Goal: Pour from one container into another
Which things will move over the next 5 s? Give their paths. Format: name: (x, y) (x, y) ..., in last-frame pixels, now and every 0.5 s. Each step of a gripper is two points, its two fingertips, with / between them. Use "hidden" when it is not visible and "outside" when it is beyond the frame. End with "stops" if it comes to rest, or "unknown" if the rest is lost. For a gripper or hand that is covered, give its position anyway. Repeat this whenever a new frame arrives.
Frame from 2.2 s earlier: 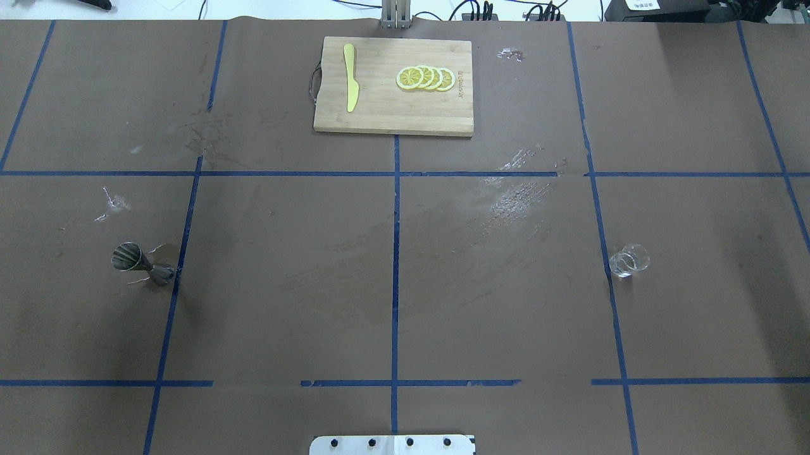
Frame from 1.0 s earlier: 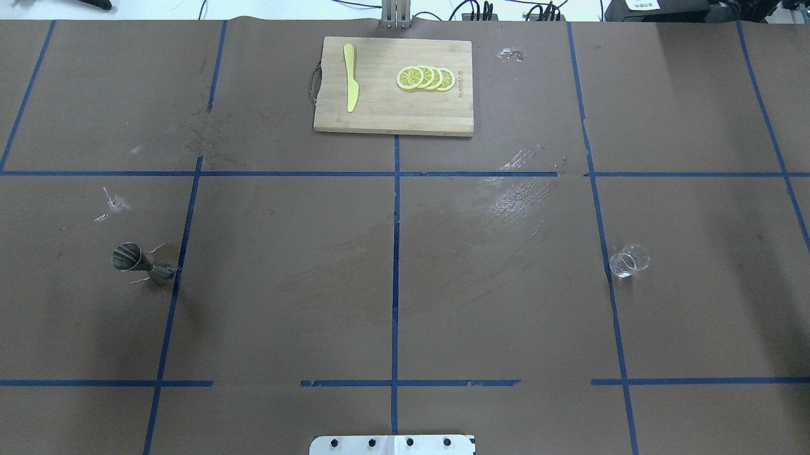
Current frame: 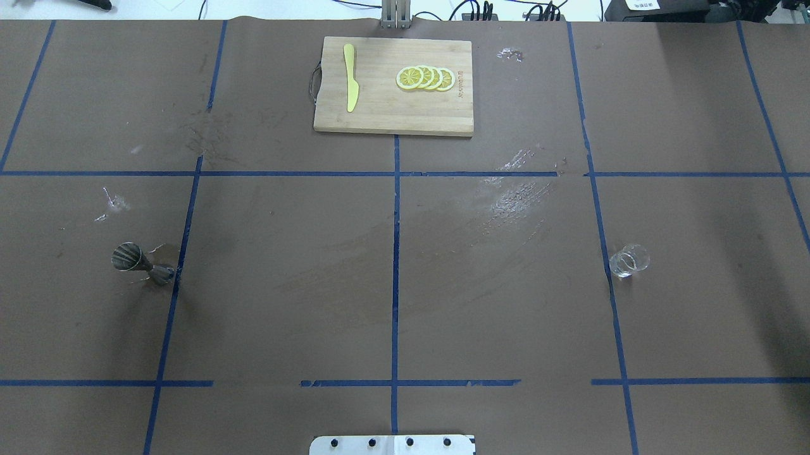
robot's left gripper: outside outside outside (39, 107)/(77, 132) (85, 156)/(130, 172) (92, 198)/(142, 212) (98, 230)/(149, 242) (112, 253)/(161, 264) (128, 260)/(172, 270) (143, 259)/(163, 264) (144, 260)/(162, 264)

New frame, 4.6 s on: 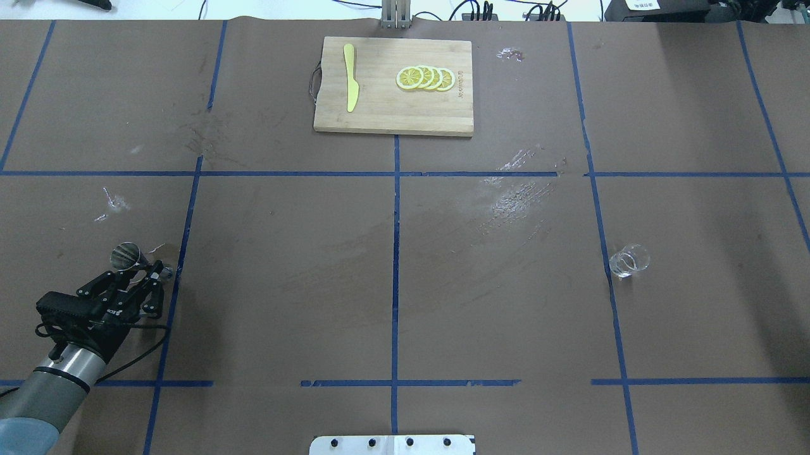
steel jigger: (142, 264) (141, 264) (141, 263) (139, 261) (136, 258) (135, 252) (156, 264) (196, 285) (236, 262) (301, 248) (365, 235)
robot's left gripper: (143, 260)/(163, 264) (144, 260)/(162, 264) (143, 259)/(162, 263) (144, 259)/(158, 261) (141, 254)/(152, 256) (138, 244)/(149, 247) (174, 259)/(183, 266) (215, 285)/(220, 296) (256, 261)/(258, 273) (329, 235)/(331, 247) (382, 227)/(384, 239)

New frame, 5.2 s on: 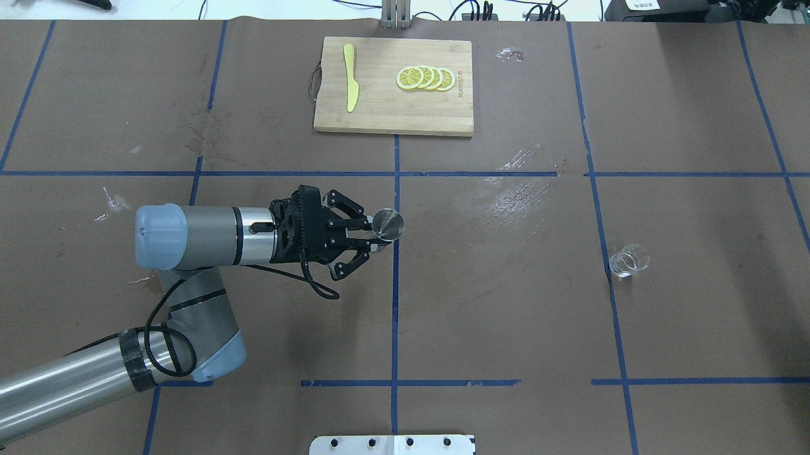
robot's right gripper: outside outside (760, 152)/outside (693, 165)/(748, 150) (680, 186)/(736, 175) (647, 215)/(702, 206) (614, 232)/(666, 226) (608, 238)/(659, 234) (612, 242)/(660, 239) (610, 250)/(658, 247) (611, 254)/(656, 250)

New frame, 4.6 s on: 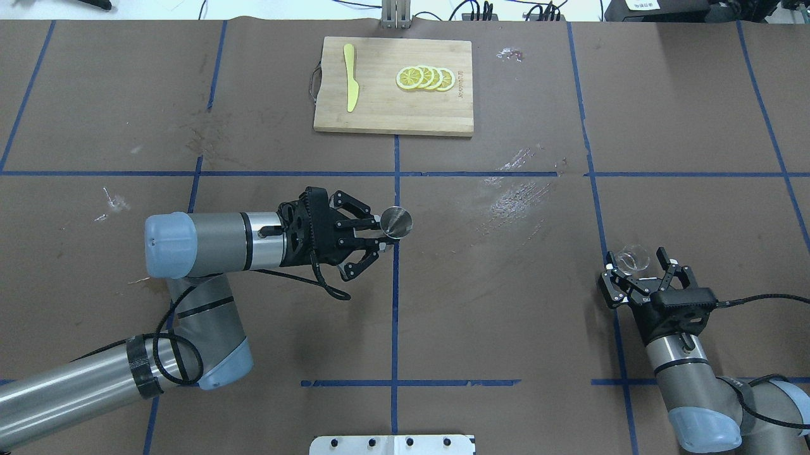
small clear glass measuring cup: (629, 262) (632, 262) (634, 262) (630, 263) (627, 261) (622, 250) (619, 235) (576, 211) (527, 195) (494, 189) (459, 185)
robot's right gripper: (610, 251)/(657, 248) (611, 254)/(655, 250) (615, 253)/(649, 250) (617, 252)/(644, 249) (610, 253)/(636, 249) (608, 236)/(635, 231) (595, 218)/(623, 210) (559, 203)/(588, 192) (510, 189)/(540, 177) (476, 183)/(506, 171) (443, 179)/(472, 165)

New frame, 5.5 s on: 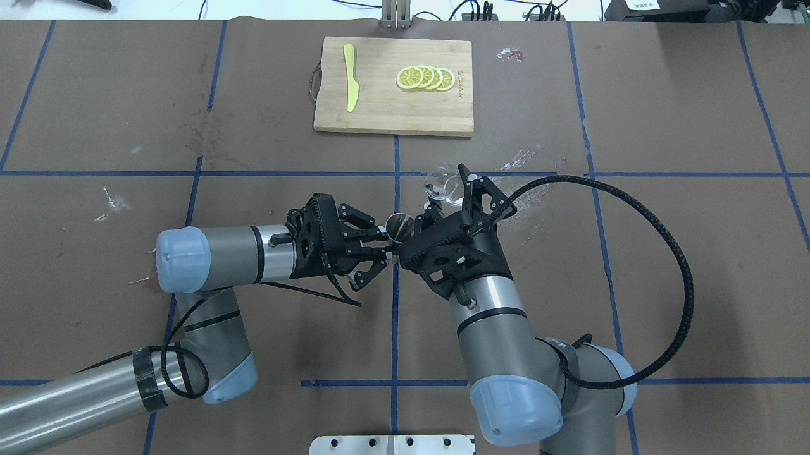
small clear glass measuring cup: (444, 188) (439, 200) (437, 203) stops
robot's right gripper: (433, 185)/(461, 167) (428, 200)/(453, 181) (430, 203)/(453, 184) (428, 206)/(450, 186) (423, 206)/(442, 184) (426, 201)/(440, 178) stops

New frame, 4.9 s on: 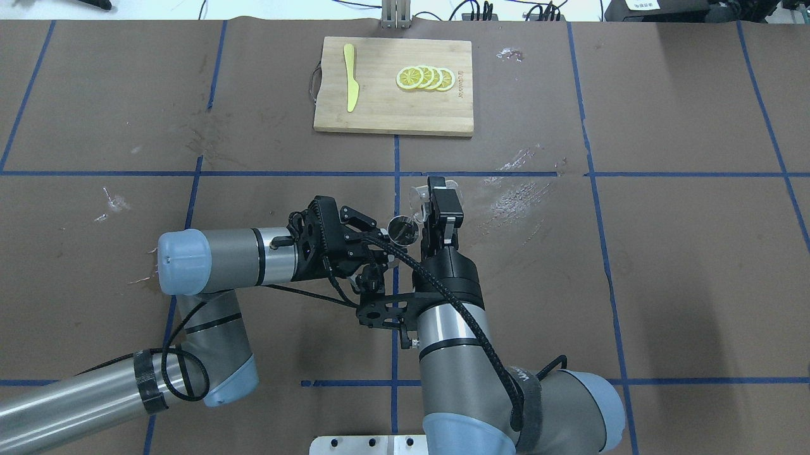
steel jigger: (401, 235) (401, 235) (401, 235) (399, 236) (395, 236) (366, 230) (303, 219) (242, 208) (195, 204) (148, 199) (127, 207)
small clear glass measuring cup: (433, 203) (432, 202) (425, 197) (428, 194) (442, 191) (476, 191) (494, 190) (510, 190) stops
robot's left gripper: (404, 240)/(407, 251) (404, 240)/(408, 252) (404, 241)/(407, 252) (402, 241)/(405, 253) (401, 240)/(404, 252) (384, 234)/(388, 246) (326, 218)/(330, 230) (244, 210)/(249, 221) (186, 178)/(194, 186) (160, 193)/(170, 198) (131, 210)/(142, 214)
robot's right gripper: (429, 203)/(434, 179) (428, 203)/(433, 179) (425, 198)/(434, 172) (414, 195)/(434, 170) (427, 191)/(454, 169) (467, 187)/(497, 168) (488, 187)/(518, 170) stops

